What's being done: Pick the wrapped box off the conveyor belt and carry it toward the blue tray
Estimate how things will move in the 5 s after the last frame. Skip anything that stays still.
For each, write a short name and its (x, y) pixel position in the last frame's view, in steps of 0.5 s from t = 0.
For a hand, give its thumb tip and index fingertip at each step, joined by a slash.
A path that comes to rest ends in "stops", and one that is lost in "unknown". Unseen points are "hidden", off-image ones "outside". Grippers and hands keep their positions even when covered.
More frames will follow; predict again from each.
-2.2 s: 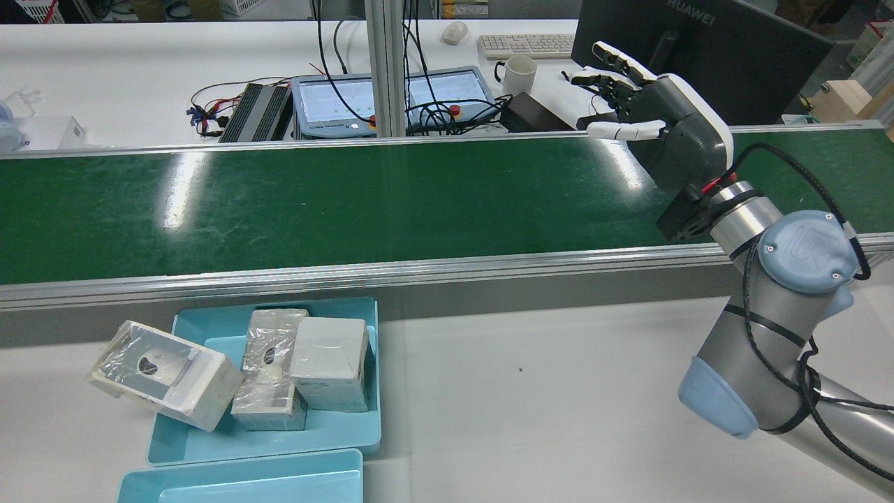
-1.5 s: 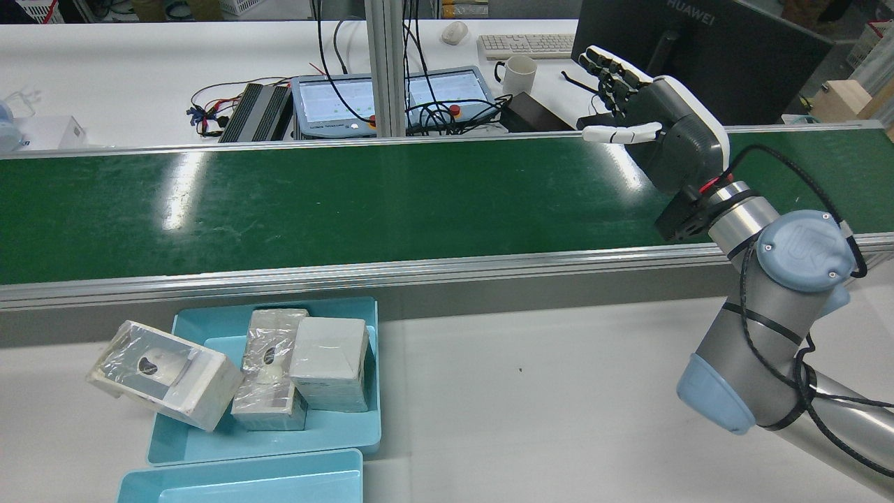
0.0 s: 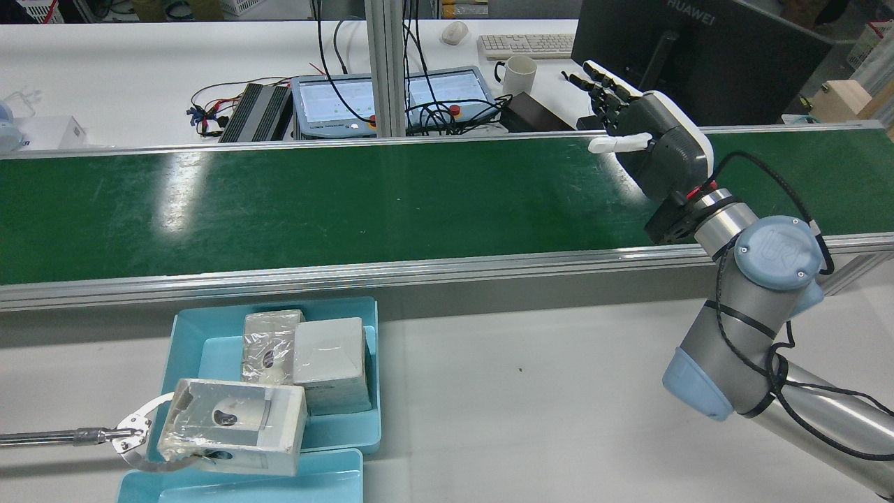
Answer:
large plastic-wrapped beige box: hidden hidden hidden (10, 189) (29, 182) (49, 177) (67, 174) (83, 173) (115, 172) (147, 171) (162, 170)
wrapped white box with printed picture: (233, 426) (266, 419) (298, 411) (325, 405) (329, 406) stops
plain white box: (331, 365) (338, 355) (344, 345) (347, 337) (335, 341) (326, 344) stops

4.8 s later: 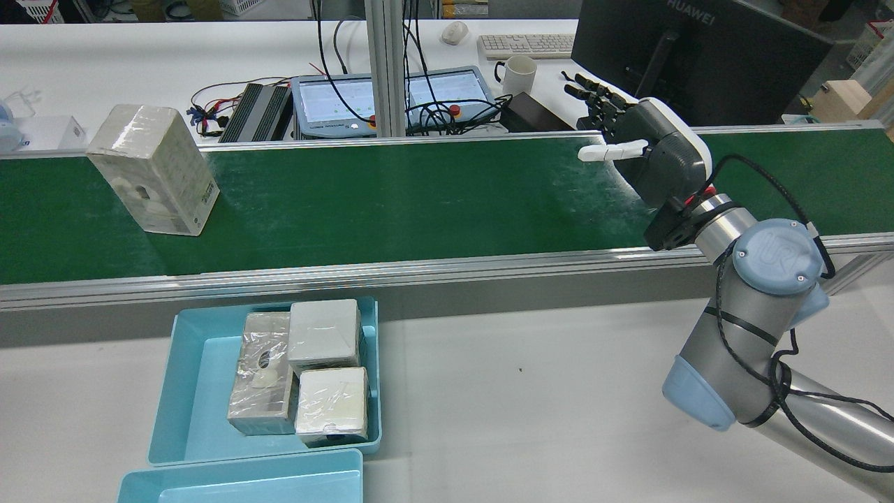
large plastic-wrapped beige box: (154, 170) (185, 168) (219, 167) (233, 166) (259, 165) (286, 164) (314, 163) (343, 161) (373, 160) (403, 159) (433, 158)
five-fingered robot hand: (580, 154)/(564, 88) (579, 154)/(564, 89) (578, 155)/(563, 91) (577, 156)/(562, 92) (571, 160)/(557, 96) (565, 163)/(552, 100) (555, 165)/(542, 102) (543, 164)/(529, 102) (530, 164)/(515, 102) (516, 168)/(505, 107) (501, 174)/(496, 114)

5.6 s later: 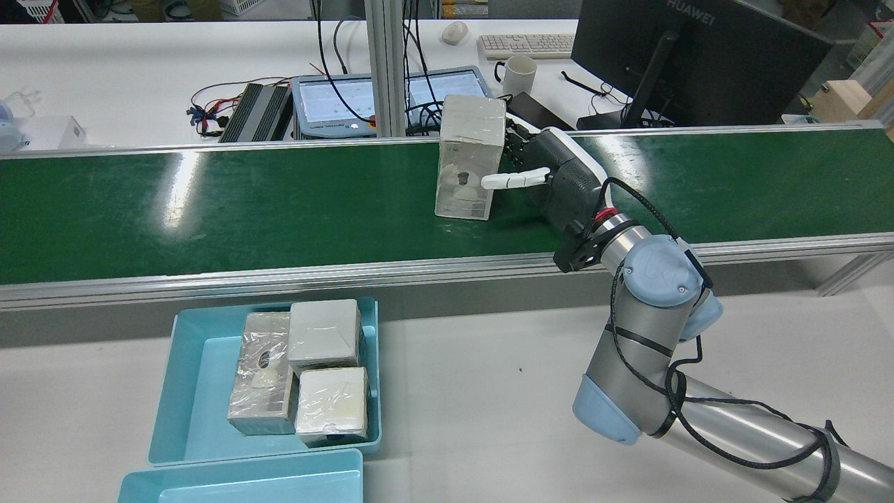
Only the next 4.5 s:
large plastic-wrapped beige box: (469, 156) (484, 158) (488, 162) (459, 159) (361, 229) (269, 281) (238, 316) (215, 373) (211, 401) (211, 401)
five-fingered robot hand: (483, 182)/(485, 122) (481, 179)/(489, 123) (482, 162)/(489, 115) (456, 150)/(468, 109) (353, 207)/(361, 164) (256, 277)/(265, 216) (229, 328)/(236, 237) (230, 357)/(225, 243) (272, 341)/(257, 224) (310, 309)/(292, 211)

